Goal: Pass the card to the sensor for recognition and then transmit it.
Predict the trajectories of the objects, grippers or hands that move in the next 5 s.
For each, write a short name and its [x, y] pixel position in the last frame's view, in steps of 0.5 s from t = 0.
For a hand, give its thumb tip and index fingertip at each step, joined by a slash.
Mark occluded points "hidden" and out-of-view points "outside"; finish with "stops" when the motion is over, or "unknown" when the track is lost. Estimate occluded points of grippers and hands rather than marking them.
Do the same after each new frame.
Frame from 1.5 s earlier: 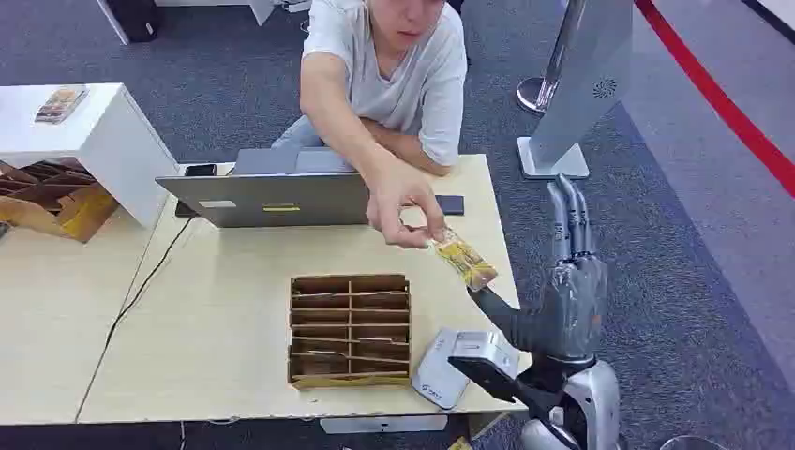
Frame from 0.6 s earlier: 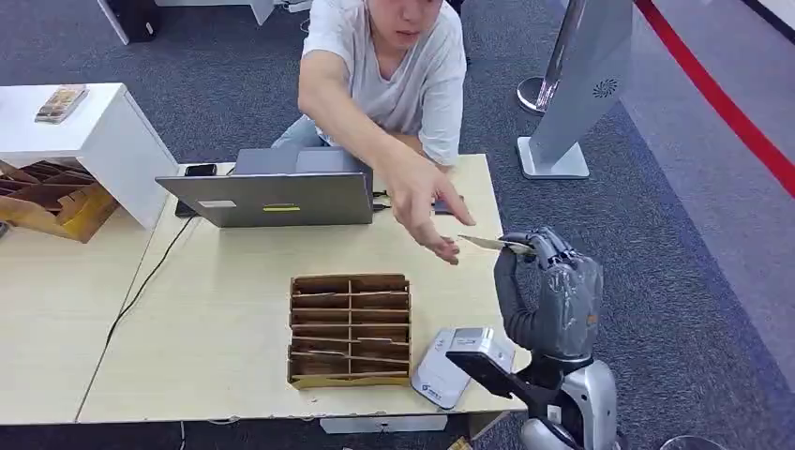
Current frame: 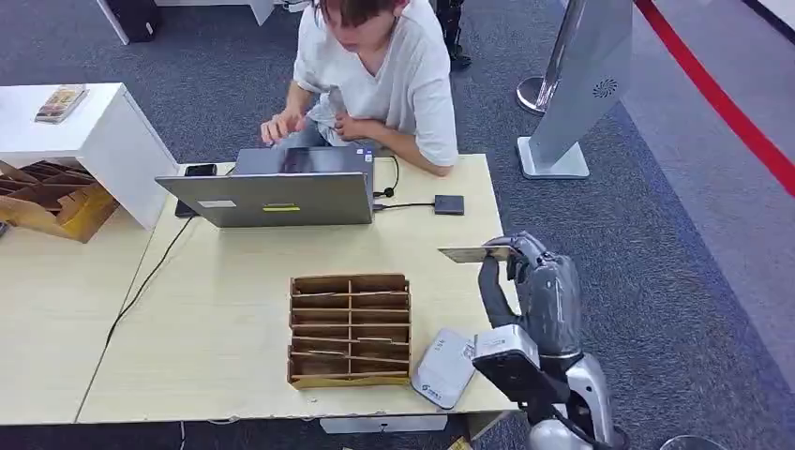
yellow printed card: [476, 254] [464, 299] [453, 344] [450, 368] [449, 371] [449, 366] [451, 356] [453, 346] [454, 345] [455, 346] [466, 336]
robot hand: [491, 260]/[484, 245] [479, 303]/[474, 287] [467, 347]/[463, 329] [461, 370]/[467, 349] [460, 373]/[467, 350] [461, 369]/[465, 346] [462, 362]/[464, 337] [462, 354]/[462, 329] [463, 354]/[464, 328] [465, 355]/[466, 329] [475, 344]/[475, 320]
human hand on the left: [299, 126]/[283, 135] [301, 130]/[284, 137] [302, 135]/[284, 138] [292, 144]/[277, 146] stops
human hand on the right: [342, 117]/[335, 128] [343, 117]/[337, 128] [344, 118]/[338, 128] [344, 118]/[338, 128] [359, 146]/[354, 158] [378, 192]/[382, 203] [396, 256]/[419, 259] [415, 320]/[457, 316] [419, 332]/[465, 327] [420, 331]/[465, 326] [435, 320]/[471, 320]

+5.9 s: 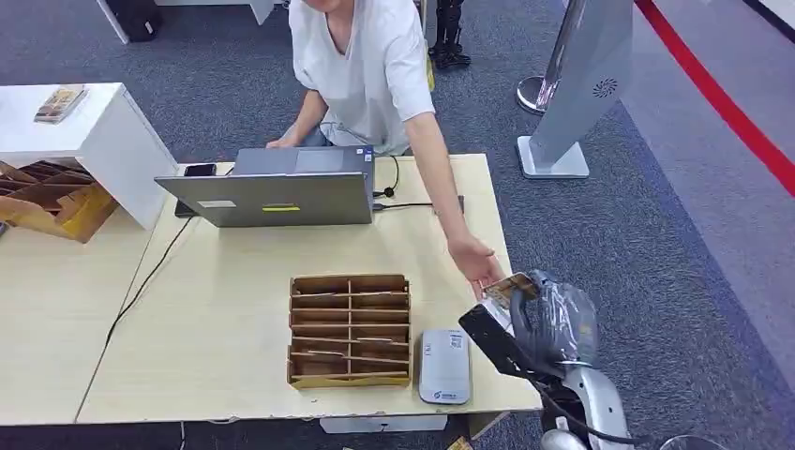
yellow printed card: [511, 290] [511, 262] [499, 253] [481, 252] hidden hidden hidden hidden hidden hidden hidden
robot hand: [517, 293]/[512, 278] [521, 267]/[519, 255] [508, 259]/[509, 247] [479, 267]/[491, 225] [460, 281]/[485, 218] [442, 294]/[482, 216] [424, 313]/[470, 222] [405, 335]/[445, 236] [386, 348]/[425, 248] [380, 352]/[411, 260] [393, 352]/[405, 267]
human hand on the left: [287, 147]/[271, 148] [286, 147]/[270, 148] [286, 147]/[270, 148] [286, 147]/[270, 148] [286, 146]/[270, 148] [287, 146]/[270, 147] [301, 141]/[287, 145] [324, 138]/[312, 143] [327, 142]/[315, 147] [328, 142]/[317, 152] [329, 143]/[318, 155]
human hand on the right: [502, 272]/[496, 295] [505, 223]/[499, 279] [491, 236]/[489, 266] [473, 242]/[486, 262] [430, 203]/[441, 220] [381, 153]/[384, 169] [355, 126]/[352, 139] [359, 130]/[356, 141] stops

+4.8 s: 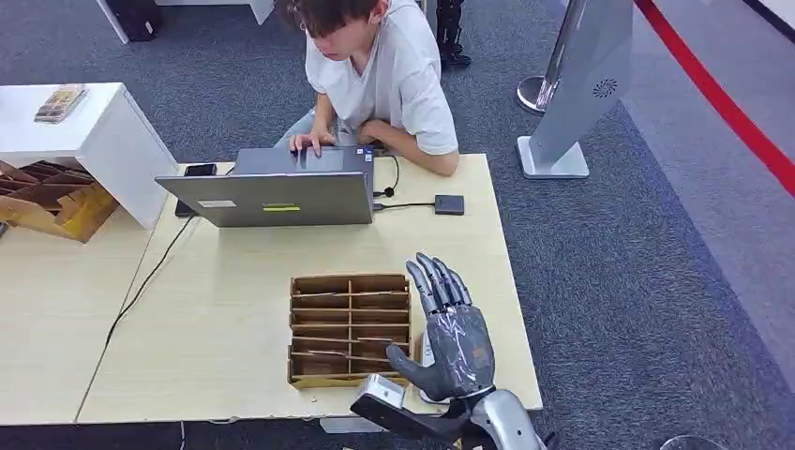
robot hand: [391, 349]/[409, 264] [392, 356]/[398, 273] [386, 363]/[385, 281] [385, 362]/[381, 288] [384, 364]/[377, 296] [384, 362]/[376, 308] [384, 364]/[376, 308] [382, 364]/[374, 314] [381, 364]/[372, 321] stops
human hand on the left: [329, 143]/[318, 155] [329, 143]/[318, 155] [316, 142]/[302, 152] [271, 141]/[250, 143] [282, 149]/[263, 154] stops

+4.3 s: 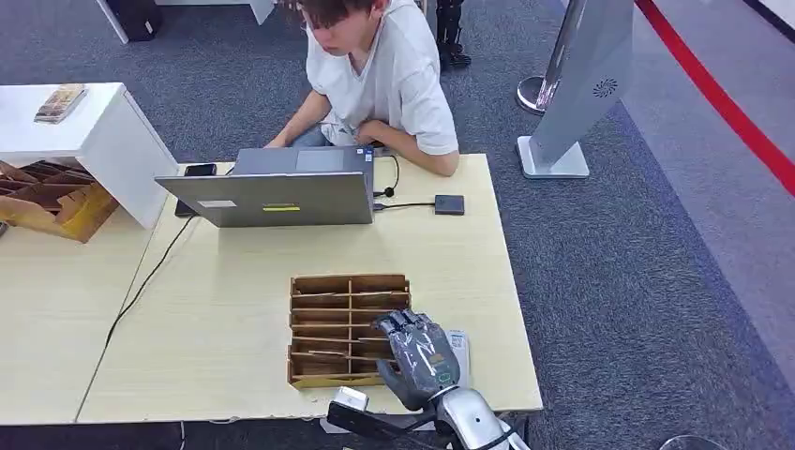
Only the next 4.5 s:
thin printed card: [379, 342] [379, 341] [379, 340] [379, 339] [380, 338] [382, 337] [384, 328] [386, 312] [397, 302] [419, 282]
robot hand: [381, 363]/[374, 324] [381, 360]/[373, 326] [380, 357]/[373, 327] [379, 354]/[373, 328] [380, 349]/[376, 329] [382, 344]/[380, 329] [384, 333]/[384, 320] [386, 318]/[388, 305] [397, 307]/[396, 295] [422, 290]/[425, 276]
human hand on the left: [281, 149]/[262, 154] [280, 149]/[262, 154] [280, 149]/[261, 154] [280, 149]/[261, 154] [280, 149]/[261, 154] [280, 149]/[261, 154] [267, 121]/[252, 118] [247, 75]/[237, 58] [333, 112]/[311, 122] [399, 215]/[370, 266]

